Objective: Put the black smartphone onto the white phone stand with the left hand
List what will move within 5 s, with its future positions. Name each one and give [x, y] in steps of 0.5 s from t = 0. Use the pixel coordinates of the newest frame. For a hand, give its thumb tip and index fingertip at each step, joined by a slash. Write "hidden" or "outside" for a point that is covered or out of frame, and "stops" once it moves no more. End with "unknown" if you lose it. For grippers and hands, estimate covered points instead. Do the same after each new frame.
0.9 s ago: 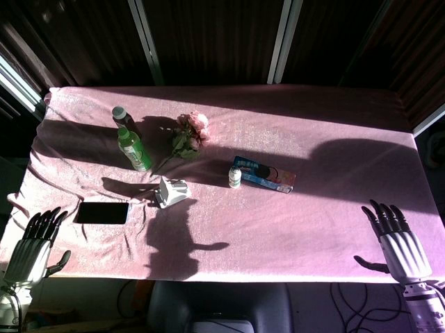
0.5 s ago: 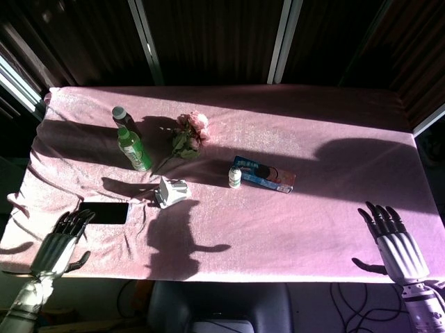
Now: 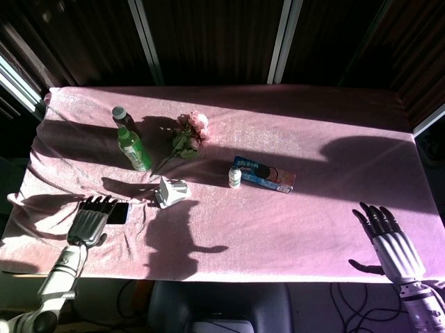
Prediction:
black smartphone: [102, 213] [102, 213] [102, 212] [100, 211] [94, 209] [94, 201] [103, 188] [129, 181] [145, 176] [153, 184] [156, 185]
left robot hand: [105, 235]/[116, 200] [116, 228]/[127, 196] [115, 225]/[125, 197] [112, 224]/[122, 198] [106, 223]/[115, 195] [104, 214]/[102, 186] [107, 199]/[100, 169] [132, 190]/[124, 159] [149, 187]/[140, 155] [156, 193]/[148, 164] [159, 194]/[150, 165]

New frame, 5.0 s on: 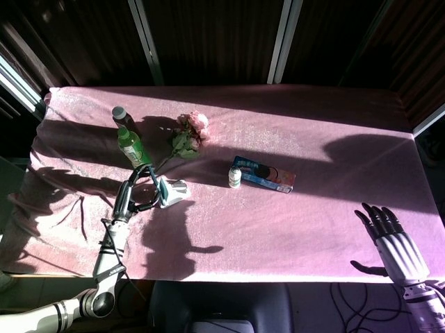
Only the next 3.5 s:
left robot hand: [159, 194]/[150, 165] [160, 194]/[152, 166] [162, 195]/[154, 165] [163, 194]/[155, 165] [165, 196]/[155, 165] [155, 201]/[144, 167] [102, 222]/[95, 186] [70, 235]/[65, 197]

